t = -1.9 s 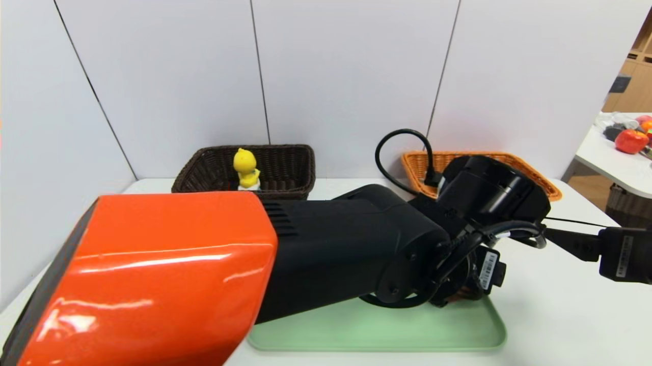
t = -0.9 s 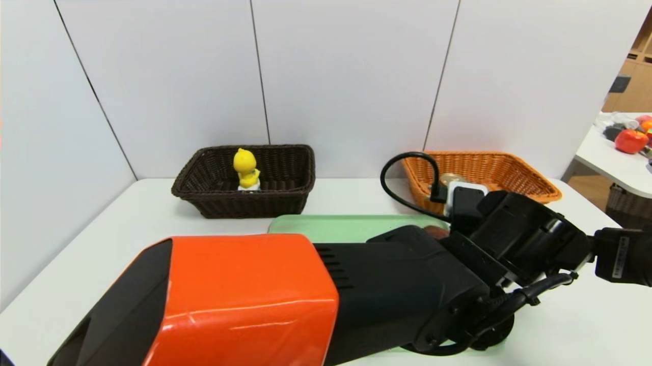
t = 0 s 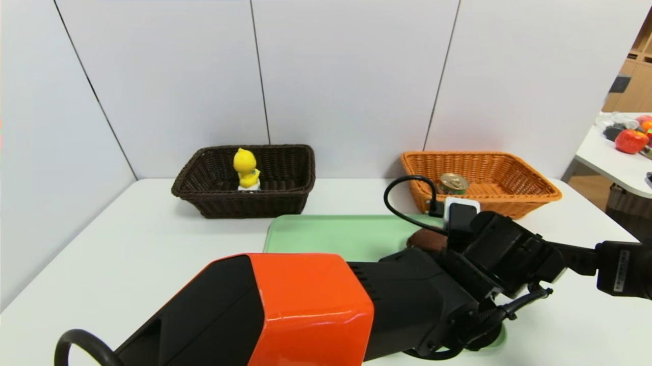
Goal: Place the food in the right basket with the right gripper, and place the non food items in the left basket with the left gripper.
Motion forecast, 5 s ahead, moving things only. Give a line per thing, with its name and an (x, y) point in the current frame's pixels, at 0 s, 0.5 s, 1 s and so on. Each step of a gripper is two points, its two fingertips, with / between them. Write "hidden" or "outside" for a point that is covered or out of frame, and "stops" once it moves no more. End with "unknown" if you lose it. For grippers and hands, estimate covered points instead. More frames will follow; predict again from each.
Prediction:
brown round object: (432, 248) (432, 248) (433, 247) (435, 241) (414, 211) (349, 158) (293, 136) (265, 138) (284, 157) (289, 166) (287, 169)
left gripper: (407, 259)/(468, 266) (407, 252)/(459, 259) (410, 250)/(456, 256) (412, 244)/(458, 250) (391, 214)/(437, 220) (327, 161)/(370, 166) (272, 138)/(314, 142) (244, 140)/(285, 144) (265, 159)/(303, 162) (270, 168)/(308, 171) (265, 168)/(308, 171)
right gripper: (539, 242)/(600, 244) (540, 246)/(602, 248) (540, 247)/(603, 249) (542, 246)/(604, 248) (543, 245)/(605, 248) (543, 246)/(605, 249) (541, 246)/(604, 249) (540, 246)/(602, 248) (540, 248)/(603, 250) (543, 252)/(606, 255) (546, 252)/(610, 255)

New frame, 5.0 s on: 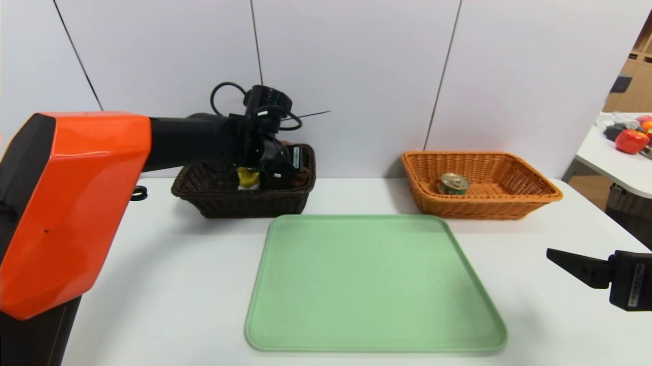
brown round object: (287, 169) (285, 173) (282, 177) stops
left gripper: (265, 168)/(308, 171) (262, 161)/(307, 164) (259, 155)/(305, 157) (240, 166)/(289, 170) (158, 226)/(208, 232) (45, 282)/(110, 278) (0, 319)/(35, 316) outside outside outside outside
right gripper: (546, 252)/(610, 255) (547, 253)/(612, 256) (548, 253)/(614, 256) (546, 256)/(612, 255) (553, 272)/(613, 262) (600, 303)/(651, 297) outside outside outside outside outside

